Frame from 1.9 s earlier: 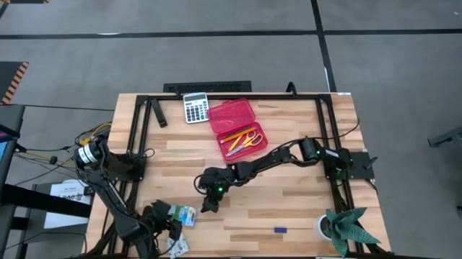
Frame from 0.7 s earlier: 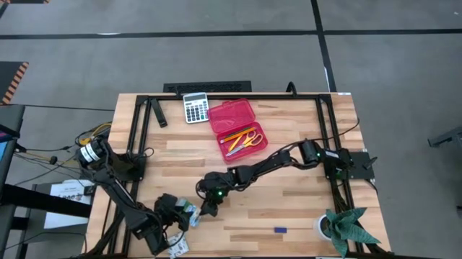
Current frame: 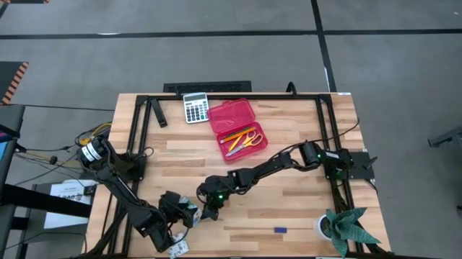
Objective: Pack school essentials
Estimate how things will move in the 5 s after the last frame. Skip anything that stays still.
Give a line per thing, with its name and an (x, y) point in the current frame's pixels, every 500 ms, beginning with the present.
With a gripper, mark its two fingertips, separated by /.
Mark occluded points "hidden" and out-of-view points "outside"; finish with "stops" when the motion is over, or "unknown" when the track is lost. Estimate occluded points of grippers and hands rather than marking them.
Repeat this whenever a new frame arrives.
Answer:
green and blue box: (190, 212) (189, 212) (195, 209) (203, 206) stops
robot's left gripper: (189, 204)/(197, 209) (190, 203)/(199, 208) (188, 202)/(197, 207) (185, 199)/(194, 205) (188, 205)/(197, 210) (193, 204)/(200, 207) (196, 201)/(204, 204) (198, 200)/(206, 203) (198, 199)/(206, 203) (202, 197)/(209, 201) (202, 196)/(210, 199)
robot's right gripper: (201, 220)/(202, 215) (201, 218)/(202, 217) (207, 214)/(207, 214) (219, 193)/(219, 193) (231, 197)/(233, 193) (216, 206)/(221, 201) (214, 210)/(218, 207) (215, 208)/(217, 206) (215, 206)/(219, 202) (212, 203)/(216, 200) (215, 203)/(215, 203)

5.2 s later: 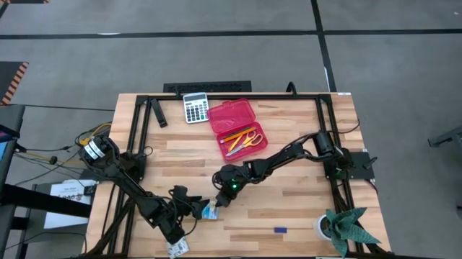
green and blue box: (206, 208) (221, 180) (230, 156) (242, 147) (239, 151) (241, 150) (244, 152) (244, 153) (243, 153) (238, 155) (238, 155)
robot's left gripper: (202, 198)/(209, 201) (197, 197)/(203, 202) (197, 197)/(203, 202) (197, 195)/(203, 200) (198, 192)/(205, 197) (198, 192)/(205, 197) (198, 192)/(205, 197) (197, 193)/(204, 198) (197, 191)/(204, 196) (196, 194)/(204, 198) (183, 243)/(188, 248)
robot's right gripper: (217, 203)/(217, 203) (226, 183)/(226, 183) (233, 149)/(233, 149) (243, 145)/(243, 145) (244, 146)/(244, 146) (251, 147)/(251, 147) (252, 143)/(254, 140) (254, 138)/(257, 132) (255, 146)/(256, 142) (251, 142)/(252, 138) (262, 126)/(264, 120)

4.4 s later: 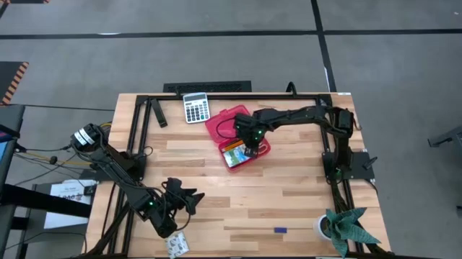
white patterned pack: (177, 245) (177, 245) (177, 245) (177, 245) (177, 245) (177, 245) (177, 245) hidden (191, 229) (192, 229) (205, 220)
robot's left gripper: (197, 190)/(204, 194) (186, 236)/(192, 241) outside (191, 244)/(191, 244) (186, 237)/(186, 237) (166, 252)/(166, 252) (169, 250)/(169, 250) (189, 234)/(189, 234) (179, 235)/(179, 235) (181, 232)/(181, 232) (197, 227)/(197, 227)
robot's right gripper: (249, 146)/(250, 142) (260, 127)/(262, 122) (270, 127)/(272, 122) (278, 130)/(280, 125) (279, 135)/(280, 130) (278, 135)/(279, 129) (278, 135)/(279, 129) (281, 136)/(283, 131) (279, 136)/(280, 130) (280, 136)/(281, 131) (286, 142)/(287, 137)

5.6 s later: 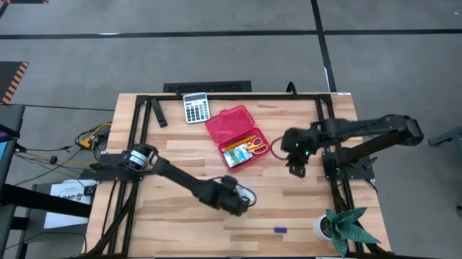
robot's left gripper: (234, 197)/(234, 197) (240, 193)/(240, 193) (241, 190)/(241, 190) (241, 190)/(241, 190) (240, 194)/(240, 194) (243, 199)/(243, 199) (241, 199)/(241, 199) (245, 198)/(245, 198) (245, 198)/(245, 198) (243, 198)/(243, 198) (247, 193)/(247, 193)
robot's right gripper: (285, 167)/(286, 160) (267, 184)/(270, 177) (255, 195)/(258, 188) (257, 194)/(258, 192) (259, 195)/(259, 195) (258, 193)/(259, 190) (256, 193)/(259, 187) (254, 193)/(256, 187) (256, 191)/(256, 191) (260, 183)/(260, 183) (252, 183)/(254, 176)

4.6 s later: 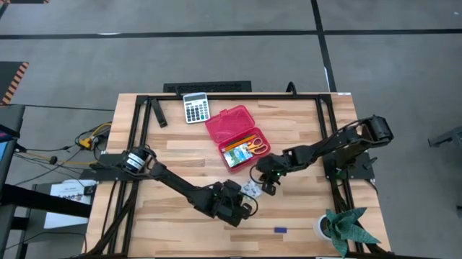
white patterned pack: (250, 191) (251, 193) (252, 194) (254, 195) (255, 197) (253, 199) (255, 202) (257, 201) (261, 199) stops
robot's left gripper: (243, 195)/(243, 195) (248, 194)/(248, 194) (249, 197)/(249, 197) (249, 193)/(249, 193) (247, 192)/(247, 192) (245, 199)/(245, 199) (248, 199)/(248, 199) (250, 193)/(250, 193) (250, 186)/(250, 186) (251, 191)/(251, 191) (257, 195)/(257, 195)
robot's right gripper: (259, 181)/(259, 181) (252, 184)/(253, 175) (253, 191)/(253, 185) (257, 191)/(257, 190) (261, 192)/(261, 192) (259, 202)/(258, 191) (259, 200)/(258, 195) (259, 196)/(259, 195) (262, 190)/(262, 190) (272, 185)/(272, 184) (278, 200)/(280, 195)

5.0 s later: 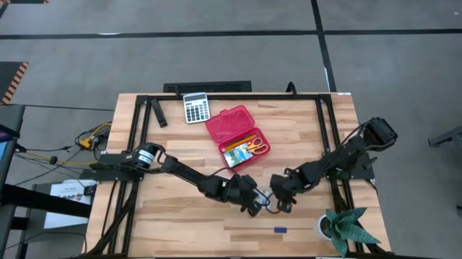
robot's left gripper: (257, 195)/(257, 195) (250, 202)/(250, 202) (250, 202)/(250, 202) (251, 201)/(251, 201) (252, 202)/(252, 202) (253, 203)/(253, 203) (255, 202)/(255, 202) (255, 200)/(255, 200) (255, 198)/(255, 198) stops
robot's right gripper: (278, 200)/(280, 195) (270, 208)/(273, 202) (262, 211)/(265, 205) (255, 206)/(258, 199) (255, 205)/(256, 196) (257, 205)/(256, 195) (253, 195)/(251, 184) (268, 198)/(266, 188) (269, 209)/(267, 200) (267, 207)/(265, 201) (275, 200)/(272, 193)

